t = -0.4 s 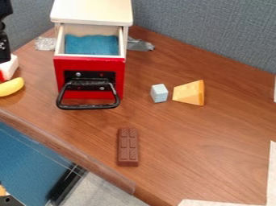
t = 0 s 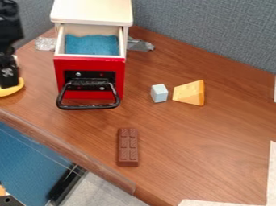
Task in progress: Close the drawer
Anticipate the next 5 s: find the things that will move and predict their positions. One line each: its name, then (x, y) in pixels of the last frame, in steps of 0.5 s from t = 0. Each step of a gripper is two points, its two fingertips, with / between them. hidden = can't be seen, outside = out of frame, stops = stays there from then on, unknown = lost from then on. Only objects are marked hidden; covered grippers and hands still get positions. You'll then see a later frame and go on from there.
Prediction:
red drawer with black handle: (90, 66) (90, 66) (90, 66) (90, 66) (90, 66) (90, 65) (91, 63) (89, 53) (90, 48) (91, 45) (91, 45)
black robot gripper: (9, 87)/(4, 69) (33, 108)/(29, 86) (57, 129)/(53, 103) (74, 139)/(71, 111) (84, 142)/(82, 114) (89, 145)/(86, 117) (88, 150)/(85, 121) (80, 124)/(76, 100) (77, 110)/(73, 87) (70, 106)/(66, 83) (64, 107)/(61, 84)

